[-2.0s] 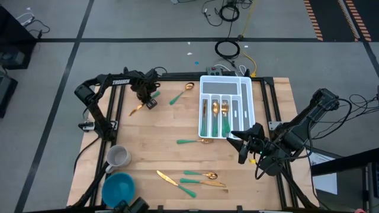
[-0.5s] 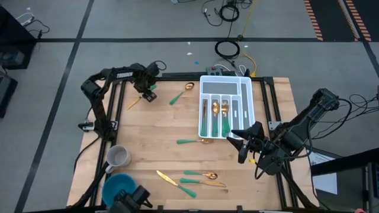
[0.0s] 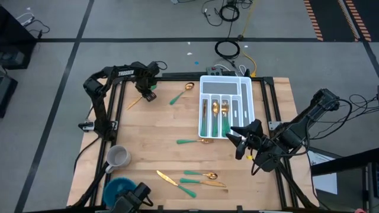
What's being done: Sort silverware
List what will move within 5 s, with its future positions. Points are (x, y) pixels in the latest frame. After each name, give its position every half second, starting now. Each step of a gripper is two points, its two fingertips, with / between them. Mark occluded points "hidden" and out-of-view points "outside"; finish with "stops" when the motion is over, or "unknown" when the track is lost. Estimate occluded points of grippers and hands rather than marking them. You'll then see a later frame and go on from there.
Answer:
gold knife with green handle: (142, 97) (142, 97) (143, 97) (143, 96) (143, 96) (143, 96) (143, 96) (143, 96) (146, 97) (150, 97) (151, 97)
blue bowl: (120, 193) (126, 189) (126, 186) stops
robot's left gripper: (142, 95)/(145, 98) (144, 95)/(144, 96) (146, 92)/(146, 92) (151, 91)/(151, 91) (157, 85)/(163, 89) (140, 86)/(145, 89) (135, 88)/(135, 88) (134, 101)/(134, 101) (141, 108)/(141, 108) (159, 106)/(159, 106) (149, 88)/(149, 88)

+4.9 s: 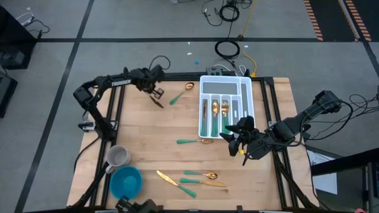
gold knife with green handle: (151, 97) (151, 98) (149, 100) (147, 101) (147, 102) (157, 119) (170, 132) (173, 132) stops
robot's left gripper: (150, 88)/(150, 88) (149, 93)/(149, 93) (157, 105)/(157, 105) (153, 102)/(153, 102) (149, 106)/(149, 106) (158, 123)/(158, 123) (173, 138)/(173, 138) (178, 122)/(180, 123) (177, 114)/(183, 118) (176, 119)/(181, 124) (179, 129)/(179, 129)

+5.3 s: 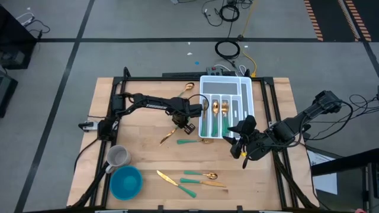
gold knife with green handle: (174, 131) (171, 131) (171, 131) (171, 131) (171, 131) (171, 131) (171, 132) (172, 131) (175, 121) (178, 113) (183, 114)
robot's left gripper: (179, 127)/(180, 127) (179, 124)/(179, 124) (170, 120)/(170, 120) (153, 116)/(153, 116) (150, 117)/(150, 117) (141, 111)/(141, 111) (125, 91)/(125, 91) (124, 90)/(124, 90) stops
robot's right gripper: (222, 136)/(227, 129) (223, 136)/(227, 129) (213, 124)/(218, 116) (185, 120)/(184, 111) (176, 134)/(173, 127) (172, 132)/(169, 125) (179, 132)/(176, 126) (178, 130)/(178, 130) (175, 125)/(175, 125) (178, 111)/(178, 111) (183, 108)/(183, 108)

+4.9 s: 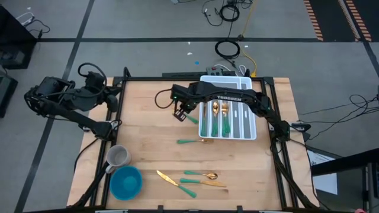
robot's right gripper: (185, 108)/(185, 108) (183, 120)/(185, 116) (187, 120)/(191, 113) (183, 115)/(187, 109) (189, 122)/(190, 118) (189, 120)/(189, 120) (183, 119)/(183, 119) (185, 117)/(186, 116) (185, 120)/(187, 113) (188, 124)/(189, 123) (187, 122)/(187, 122)

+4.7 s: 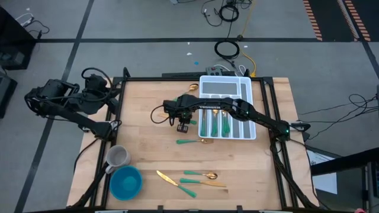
gold knife with green handle: (178, 119) (180, 118) (181, 120) (181, 120) (180, 121) (180, 118) (178, 109) (182, 93) (195, 84) (199, 87) (204, 90)
robot's right gripper: (188, 124)/(188, 124) (187, 120)/(187, 120) (184, 120)/(184, 120) (180, 123)/(181, 116) (185, 124)/(185, 124) (183, 118)/(183, 118) (176, 111)/(176, 111) (179, 90)/(179, 90) (201, 80)/(201, 80) (211, 74)/(211, 74) (204, 86)/(204, 86)

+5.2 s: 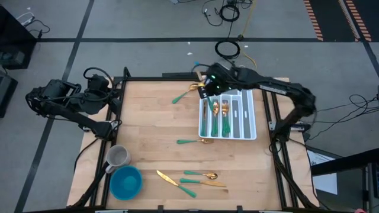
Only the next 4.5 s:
gold knife with green handle: (205, 91) (205, 102) (205, 104) (204, 111) (204, 114) (205, 115) (208, 117) stops
robot's right gripper: (205, 91)/(205, 91) (203, 100)/(203, 100) (205, 109)/(205, 109) (202, 115)/(202, 115) (206, 118)/(206, 118) (202, 118)/(207, 118) (205, 112)/(211, 110) (197, 135)/(198, 127) (190, 144)/(189, 135) (197, 146)/(196, 140)

